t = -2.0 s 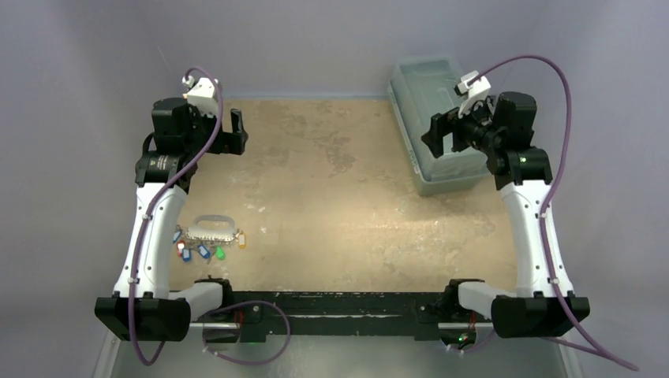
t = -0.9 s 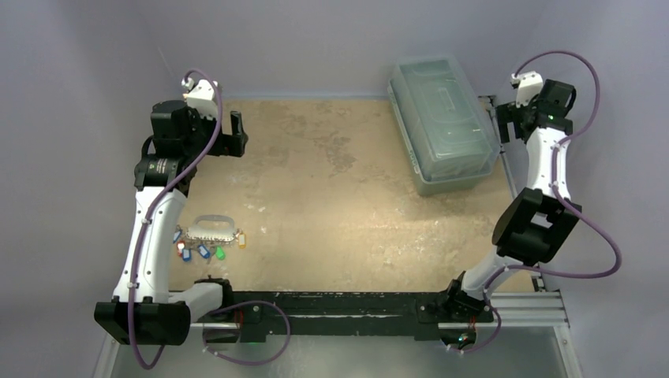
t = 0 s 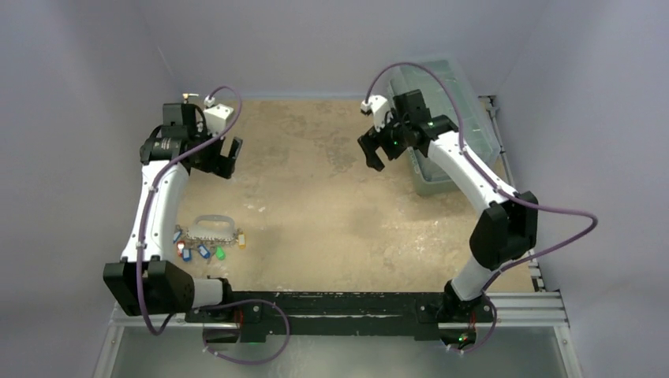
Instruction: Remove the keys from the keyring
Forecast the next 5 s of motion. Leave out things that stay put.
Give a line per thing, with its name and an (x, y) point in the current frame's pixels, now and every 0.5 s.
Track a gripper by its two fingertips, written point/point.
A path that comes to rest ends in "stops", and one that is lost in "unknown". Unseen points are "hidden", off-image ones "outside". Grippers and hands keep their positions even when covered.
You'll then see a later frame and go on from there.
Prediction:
metal keyring with tagged keys: (210, 235) (211, 236) (217, 237) (314, 222) (349, 221) stops
robot's left gripper: (200, 158)/(232, 170) (173, 216)/(194, 237) (195, 235)/(206, 256) (293, 204)/(300, 224) (303, 186)/(314, 203) (324, 187)/(332, 200) (325, 189)/(334, 198) (325, 188)/(341, 197) (332, 184)/(351, 194) (329, 183)/(349, 193) (316, 194)/(332, 196)
robot's right gripper: (369, 163)/(390, 143) (391, 175)/(412, 158) (401, 172)/(423, 155) (390, 166)/(410, 151) (379, 177)/(399, 164) (373, 184)/(390, 175) (370, 180)/(387, 172) (370, 178)/(389, 171) (372, 180)/(391, 173) (373, 179)/(393, 171) (368, 196)/(383, 189)

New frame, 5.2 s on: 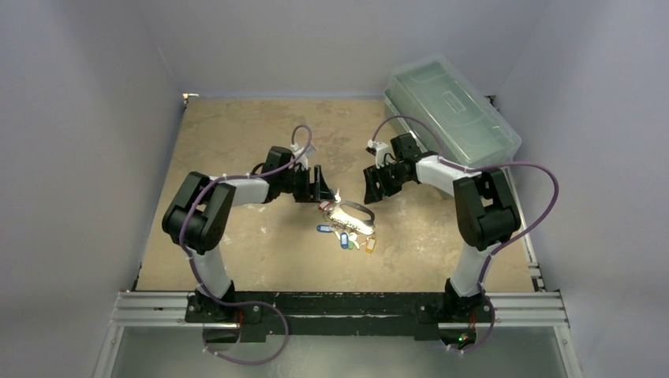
metal keyring with tagged keys: (349, 222) (352, 223) (352, 223) (352, 223) (352, 223) (355, 222) (359, 221) (352, 212) (347, 206) (345, 203) (339, 205)
robot's left gripper: (321, 200)/(335, 198) (332, 207)/(336, 207) (325, 206)/(331, 208) (341, 193)/(350, 199) (339, 203)/(343, 206) (345, 194)/(346, 195) (347, 188)/(348, 189) (349, 183)/(350, 184) (345, 176)/(346, 176) (342, 172)/(342, 171) (335, 173)/(336, 173)
robot's right gripper: (365, 202)/(377, 196) (360, 204)/(370, 199) (359, 205)/(370, 199) (359, 205)/(370, 199) (360, 205)/(370, 200) (356, 204)/(370, 195) (354, 202)/(360, 188) (352, 200)/(354, 188) (352, 198)/(353, 189) (346, 193)/(350, 183) (340, 192)/(340, 192)

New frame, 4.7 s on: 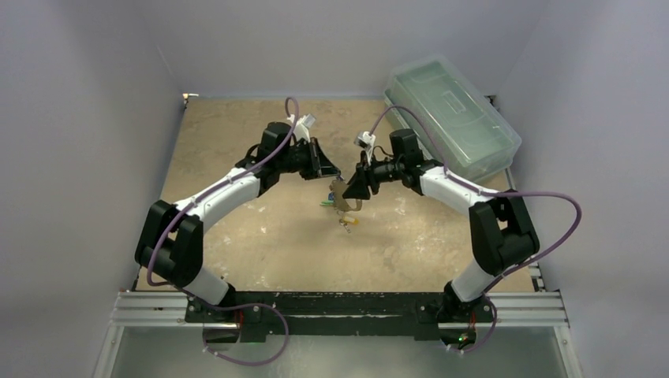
metal keyring with tagged keys: (344, 202) (336, 208) (339, 211) (342, 217) (345, 219) (343, 223) (343, 225) (343, 225) (343, 226) (341, 224) (328, 223)
robot's left gripper: (339, 172)/(340, 171) (333, 174)/(334, 174) (328, 174)/(329, 173) (300, 167)/(312, 174) (300, 190)/(300, 213) (320, 197)/(316, 220) (323, 209)/(320, 222) (325, 213)/(323, 222) (322, 213)/(321, 215) (317, 208)/(317, 210) (317, 207)/(317, 209)
robot's right gripper: (342, 196)/(345, 187) (341, 192)/(341, 192) (343, 196)/(343, 196) (347, 201)/(347, 201) (349, 202)/(349, 201) (344, 209)/(344, 209) (345, 208)/(345, 208) (345, 209)/(345, 209) (346, 211)/(346, 210) (347, 208)/(347, 208) (346, 214)/(345, 204)

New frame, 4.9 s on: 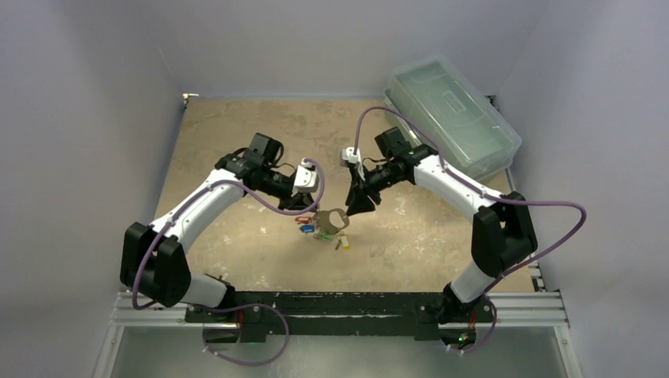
robot's left gripper: (317, 208)/(317, 210) (319, 202)/(319, 203) (324, 194)/(325, 195) (326, 196)/(326, 197) (327, 197)/(327, 198) (326, 197)/(327, 198) (320, 202)/(320, 204) (315, 202)/(315, 203) (315, 206)/(315, 207) (299, 186)/(299, 198) (317, 196)/(315, 207)
robot's right gripper: (347, 213)/(346, 204) (340, 205)/(341, 196) (336, 193)/(340, 184) (332, 195)/(334, 183) (329, 199)/(329, 187) (326, 199)/(326, 196) (327, 201)/(327, 200) (327, 201)/(327, 200) (328, 203)/(328, 203) stops

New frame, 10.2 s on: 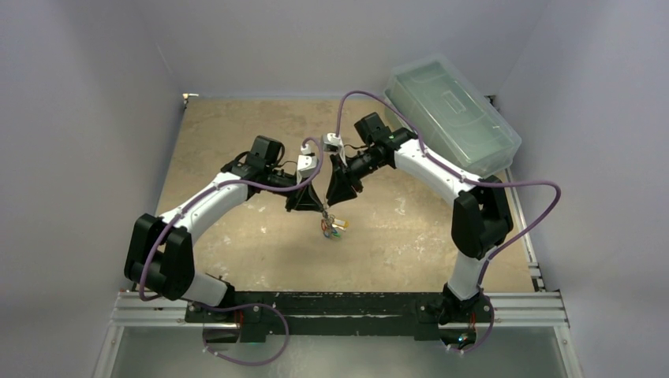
robot's left gripper: (324, 208)/(324, 209) (324, 208)/(324, 209) (319, 201)/(319, 206) (315, 195)/(315, 204) (319, 200)/(319, 203) (320, 206)/(320, 208) (321, 209)/(321, 211) (316, 208)/(316, 216) (315, 194)/(315, 204) (322, 203)/(322, 207) (324, 207)/(324, 208)

